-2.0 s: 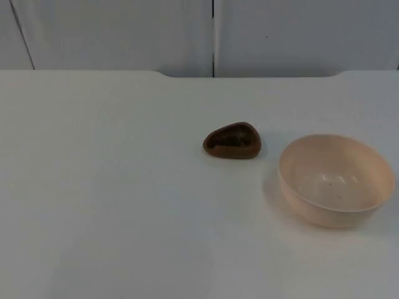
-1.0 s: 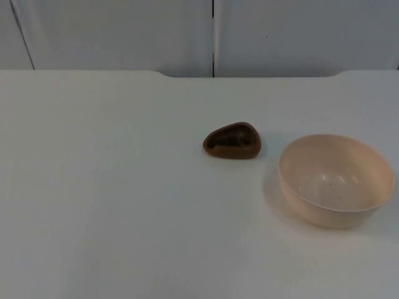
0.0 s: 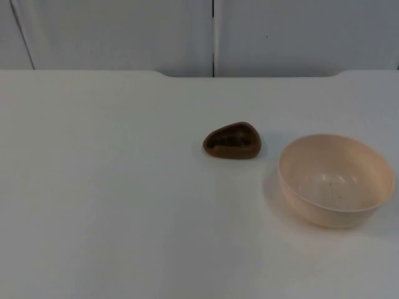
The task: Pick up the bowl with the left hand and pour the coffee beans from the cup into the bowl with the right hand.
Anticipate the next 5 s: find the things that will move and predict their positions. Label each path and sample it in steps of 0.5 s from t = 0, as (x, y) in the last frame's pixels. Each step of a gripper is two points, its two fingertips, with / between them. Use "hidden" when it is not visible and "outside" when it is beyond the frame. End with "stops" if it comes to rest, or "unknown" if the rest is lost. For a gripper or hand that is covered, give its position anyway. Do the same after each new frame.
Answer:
robot's left gripper: outside outside outside outside outside (43, 56)/(110, 32) (129, 66)/(196, 51) (146, 43)/(213, 25) (157, 74)/(221, 59) (183, 65)/(247, 33) (181, 82)/(249, 62)

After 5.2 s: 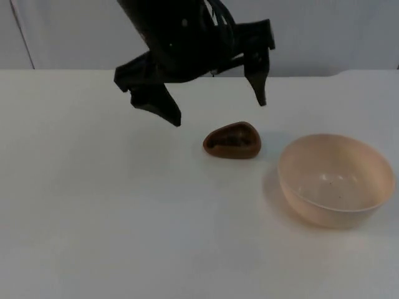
pink plastic bowl: (336, 180) (336, 180) (336, 180) (336, 180) (336, 180) (336, 180) (336, 180) (336, 180) (328, 181) (317, 186) (293, 164)
robot's left gripper: (186, 111)/(251, 95) (242, 138)/(306, 121) (232, 145)/(296, 130) (229, 145)/(292, 132) (227, 163)/(289, 152) (231, 173)/(291, 162) (236, 177)/(293, 166) (245, 179)/(289, 171) (258, 182)/(276, 179) (262, 186)/(263, 186) (238, 161)/(239, 161)

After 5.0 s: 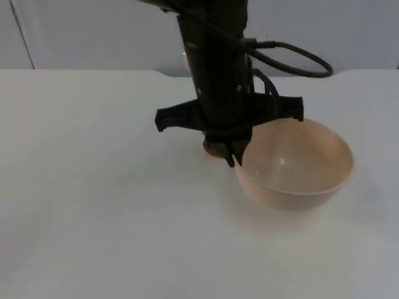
pink plastic bowl: (293, 164) (252, 139) (193, 151) (146, 173) (133, 186) (134, 185) (135, 183) (136, 181) (136, 180) (137, 177) (138, 175)
robot's left gripper: (238, 161)/(239, 161) (198, 137)/(199, 136) (141, 153)/(142, 153) (89, 173)/(90, 173) (68, 197)/(69, 197) (76, 192)/(77, 192) (76, 192)/(77, 192) (76, 192)/(77, 192) (76, 192)/(77, 192) (78, 190)/(78, 190) (79, 187)/(80, 187)

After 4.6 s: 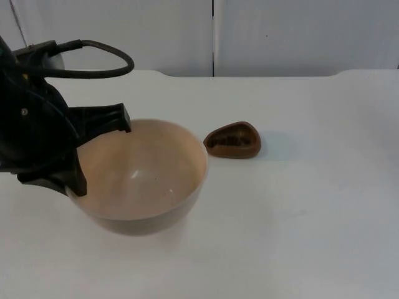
small brown cup: (233, 141) (233, 141) (233, 141) (233, 141) (233, 141) (233, 141) (233, 141) (233, 141) (235, 139) (239, 126) (243, 102)
coffee beans: (231, 141) (231, 141) (231, 141) (231, 141) (231, 141) (231, 141) (231, 141) (231, 141) (232, 139) (236, 127) (238, 103)
robot's right gripper: outside (339, 8)/outside (272, 65)/(327, 58) (249, 105)/(293, 100) (250, 123)/(288, 116) (248, 120)/(286, 115) (250, 126)/(281, 122) (251, 140)/(279, 136) (256, 138)/(274, 136) (260, 135)/(267, 134) (261, 116)/(268, 115)

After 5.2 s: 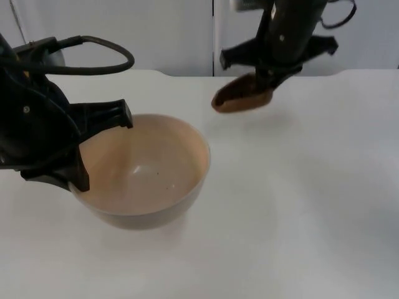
pink plastic bowl: (140, 171) (140, 171) (152, 176) (183, 187) (204, 210) (207, 217) (207, 220) stops
small brown cup: (244, 93) (270, 8) hidden (352, 2) (368, 52) (345, 74) (312, 87) (284, 94) (281, 76) (279, 59) (274, 45)
coffee beans: (239, 94) (263, 9) hidden (340, 4) (359, 57) (334, 81) (297, 96) (267, 106) (263, 95) (260, 84) (255, 82)
robot's left gripper: (81, 184)/(82, 184) (82, 184)/(82, 184) (89, 186)/(90, 186) (126, 197)/(127, 196) (144, 208)/(145, 208) (143, 224)/(144, 224) stops
robot's right gripper: (264, 92)/(271, 91) outside outside outside outside (367, 60)/(377, 56) (340, 48)/(351, 42) (310, 61)/(320, 53) (292, 36)/(302, 26) (287, 16)/(296, 5) (290, 8)/outside

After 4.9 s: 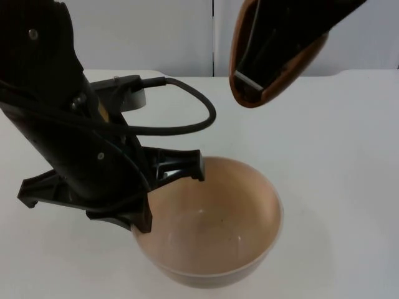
small brown cup: (276, 45) (264, 45) (253, 44) (246, 40) (247, 35) (245, 42) (244, 49) (268, 44) (292, 40) (307, 48) (320, 60)
coffee beans: (257, 76) (244, 104) (231, 133) (216, 183) (202, 250) (202, 250) (203, 250) (204, 251) (204, 251) (202, 251) (199, 251)
robot's right gripper: (290, 11)/outside (289, 4)/outside (275, 7)/outside outside outside outside (257, 11)/outside (274, 23)/(281, 10) (314, 0)/outside (335, 32)/(345, 25) (348, 44)/(358, 41)

